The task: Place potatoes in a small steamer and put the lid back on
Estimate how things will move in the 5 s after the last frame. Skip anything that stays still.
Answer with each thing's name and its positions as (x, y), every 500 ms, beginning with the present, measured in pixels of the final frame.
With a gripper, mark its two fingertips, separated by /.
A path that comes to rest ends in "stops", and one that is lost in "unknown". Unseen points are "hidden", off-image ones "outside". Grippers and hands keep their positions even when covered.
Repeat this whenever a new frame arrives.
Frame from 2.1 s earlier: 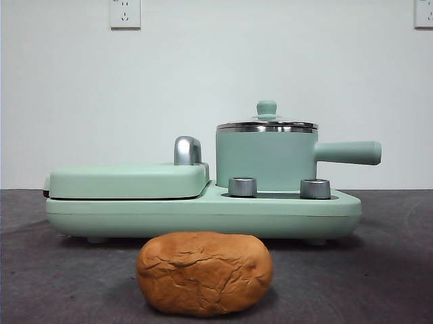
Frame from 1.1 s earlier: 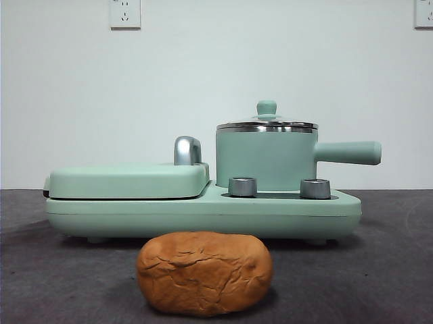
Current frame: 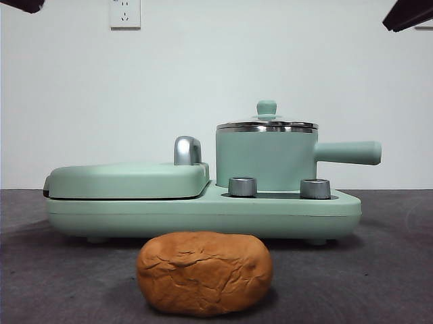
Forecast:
glass lid with green knob: (267, 119) (267, 119) (267, 119) (267, 119) (267, 119) (267, 119) (267, 119) (267, 118) (267, 116) (264, 97) (239, 44)
left gripper: (35, 11)/(43, 3) (72, 11)/(87, 1) (144, 45)/(164, 34) (214, 84)/(235, 76) (254, 91)/(276, 85) (257, 111)/(281, 107) (259, 114)/(280, 111) (265, 112)/(279, 110) (266, 110)/(279, 108) (262, 87)/(275, 85) (235, 26)/(249, 23)

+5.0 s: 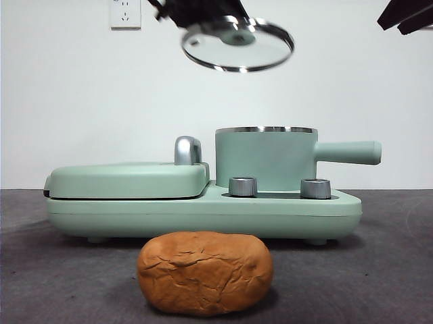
brown potato: (204, 273) (204, 273) (204, 273) (204, 273) (215, 222) (239, 133) (268, 58) (266, 97) (260, 137) hidden hidden
glass lid with green knob: (238, 42) (172, 31) (90, 48) (57, 36) stops
left gripper: (233, 24)/(248, 20) (174, 7)/(189, 6) (94, 23)/(109, 21) (61, 11)/(76, 9) stops
right gripper: (380, 26)/(401, 31) (358, 25)/(374, 35) (288, 107)/(305, 111) (225, 210)/(255, 198) (230, 217)/(262, 204) (252, 143)/(285, 139) (264, 59)/(301, 66) (261, 97)/(290, 100) (258, 139)/(280, 139) (259, 110)/(287, 112) (264, 17)/(302, 28)

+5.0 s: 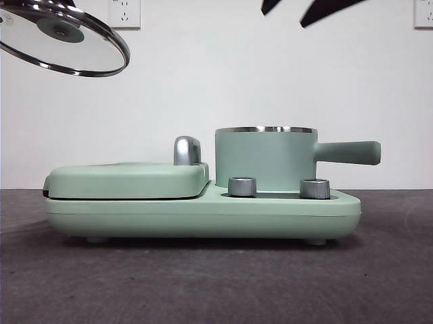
glass lid with green knob: (58, 35) (74, 36) (137, 48) (216, 70) (250, 99) (266, 110) (268, 113) (267, 116) stops
left gripper: (62, 9)/(77, 7) (79, 10)/(94, 7) (139, 27)/(154, 24) (213, 57)/(229, 53) (249, 89)/(262, 85) (264, 101)/(277, 98) (266, 106)/(279, 103) (266, 112)/(278, 109) stops
right gripper: (264, 13)/(303, 25) (310, 67)/(353, 74) (346, 67)/(391, 74) (349, 68)/(394, 75) (351, 69)/(397, 75) (354, 69)/(400, 74) (356, 70)/(401, 74) (356, 70)/(401, 74) (357, 72)/(402, 76) (360, 75)/(405, 78) (360, 75)/(405, 78)

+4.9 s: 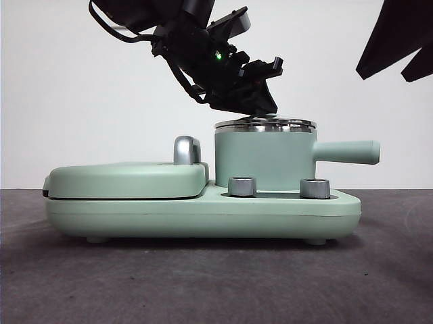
left gripper: (264, 113)/(277, 110) (264, 113)/(277, 110) (260, 114)/(278, 111) (246, 97)/(271, 93) (204, 69)/(230, 58) (133, 64)/(160, 45) (52, 71)/(81, 45) (35, 67)/(47, 54) (34, 63)/(40, 56) (10, 55)/(16, 48) outside
right gripper: (360, 75)/(405, 78) (360, 75)/(405, 78) (360, 75)/(405, 78) (360, 75)/(405, 78) (348, 73)/(392, 77) (314, 66)/(358, 74) (290, 89)/(332, 99) (297, 84)/(316, 89) (300, 82)/(305, 85) stops

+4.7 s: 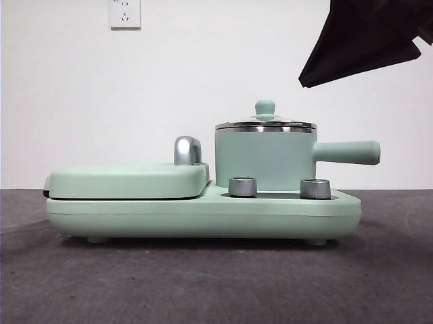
right gripper: (301, 82)/(306, 86) (301, 82)/(306, 86) (303, 82)/(308, 85) (313, 81)/(318, 84) outside outside outside outside outside outside outside

